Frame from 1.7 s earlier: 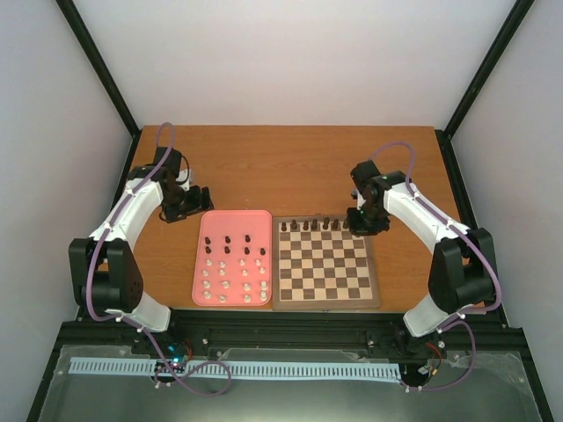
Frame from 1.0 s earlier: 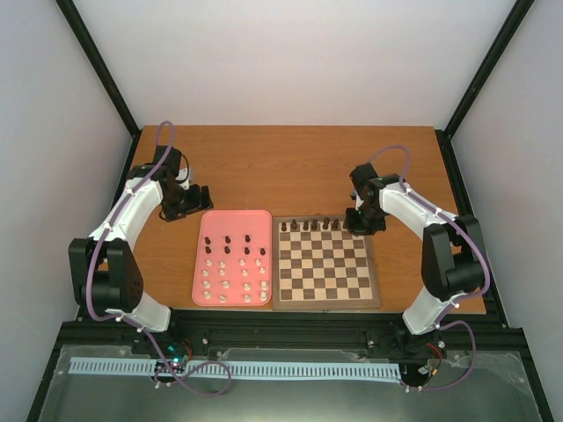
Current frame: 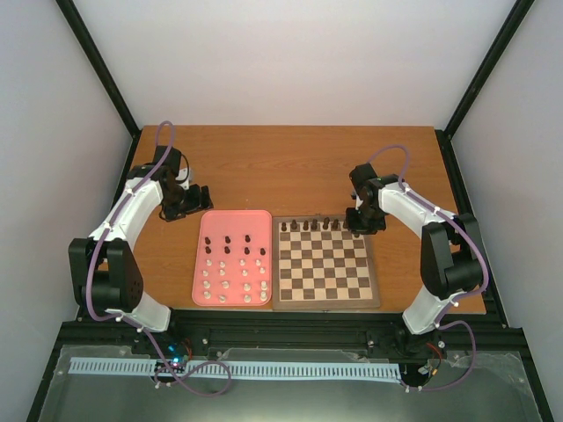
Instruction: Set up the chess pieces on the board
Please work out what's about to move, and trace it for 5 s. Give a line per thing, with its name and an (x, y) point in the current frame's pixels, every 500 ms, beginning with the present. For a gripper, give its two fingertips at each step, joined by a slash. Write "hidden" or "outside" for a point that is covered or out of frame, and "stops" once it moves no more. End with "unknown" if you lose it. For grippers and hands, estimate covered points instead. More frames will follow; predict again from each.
robot's right gripper: (356, 233)/(361, 233) (353, 230)/(365, 230) (299, 210)/(311, 206) (253, 244)/(262, 236) (256, 252)/(265, 245) (259, 255)/(266, 250) (265, 248)/(266, 247) (312, 227)/(314, 226) (342, 236)/(344, 236) (347, 233)/(349, 233) (347, 235)/(349, 235)

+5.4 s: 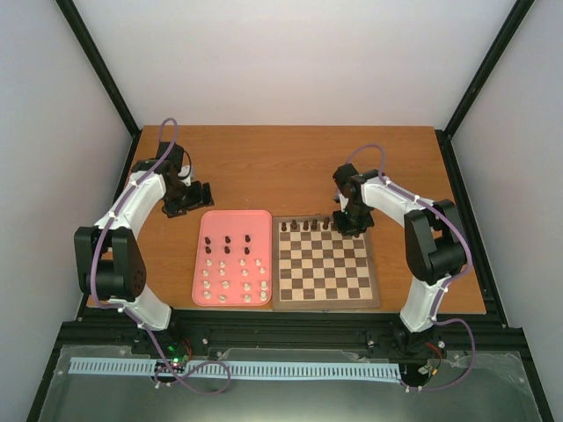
robot's right gripper: (345, 236)/(350, 235) (339, 232)/(348, 230) (308, 202)/(320, 198) (250, 226)/(260, 220) (241, 244)/(250, 238) (245, 243)/(250, 240) (248, 238)/(249, 237) (292, 221)/(294, 220) (332, 236)/(333, 236) stops

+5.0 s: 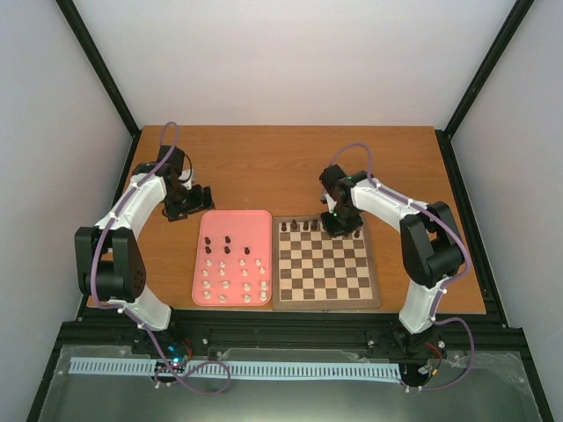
robot's right gripper: (335, 235)/(337, 235) (334, 236)/(339, 235) (332, 237)/(340, 235) (308, 214)/(321, 209) (245, 231)/(255, 223) (242, 254)/(252, 246) (243, 252)/(249, 247) (247, 250)/(248, 249) (265, 227)/(266, 226) (322, 235)/(324, 235) (324, 232)/(326, 232)

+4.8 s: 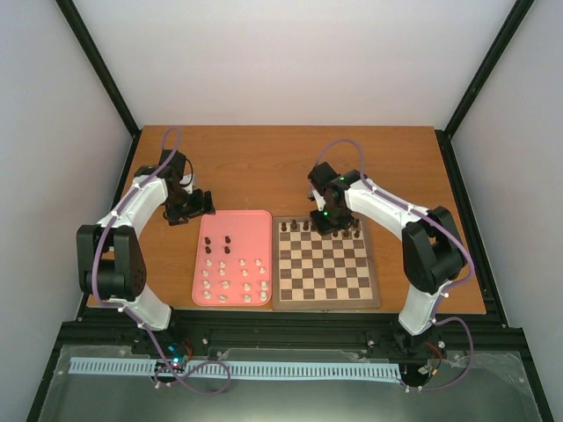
robot's left gripper: (188, 221)/(215, 213) (189, 219)/(215, 211) (189, 219)/(215, 210) (189, 219)/(215, 210) (189, 219)/(215, 210) (189, 219)/(215, 210) (189, 219)/(215, 210) (187, 225)/(214, 216) (181, 233)/(208, 225) stops
robot's right gripper: (324, 231)/(325, 231) (326, 234)/(328, 233) (325, 235)/(328, 234) (325, 235)/(328, 234) (324, 237)/(330, 235) (315, 221)/(326, 216) (245, 208)/(255, 202) (221, 231)/(230, 224) (222, 241)/(229, 235) (224, 240)/(227, 238) (231, 234)/(232, 233)

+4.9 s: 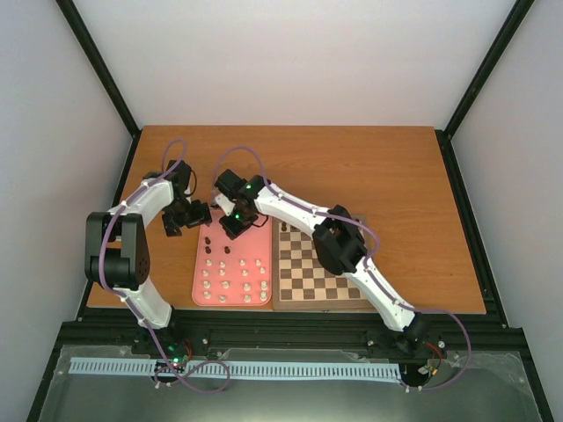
robot's right gripper: (229, 235)/(230, 234) (246, 219)/(247, 218) (309, 234)/(311, 233) (312, 234)/(314, 233) (313, 232)/(316, 231) (313, 234)/(316, 233) (312, 234)/(316, 232) (313, 234)/(318, 232) (312, 235)/(319, 232) (302, 216)/(313, 211) (238, 229)/(248, 220)

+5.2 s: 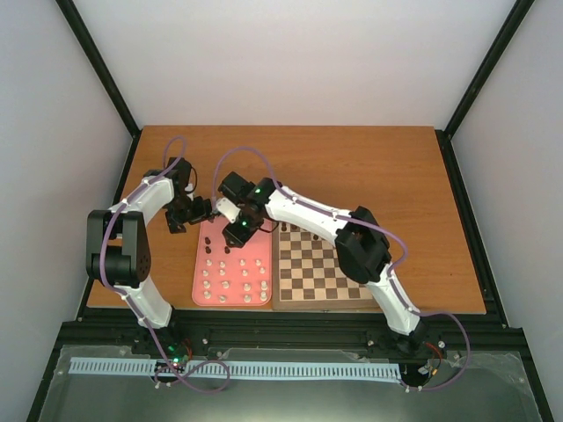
robot's left gripper: (186, 230)/(212, 221) (184, 232)/(210, 223) (181, 232)/(207, 224) (172, 229)/(198, 218) (161, 237)/(183, 219) (164, 237)/(185, 218) stops
robot's right gripper: (229, 245)/(238, 236) (222, 251)/(230, 243) (222, 250)/(228, 243) (220, 238)/(227, 230) (222, 250)/(229, 242) (224, 253)/(229, 247) (226, 249)/(227, 248) (238, 220)/(239, 219) (304, 225)/(305, 224) (306, 232)/(308, 231) (305, 236)/(306, 235)

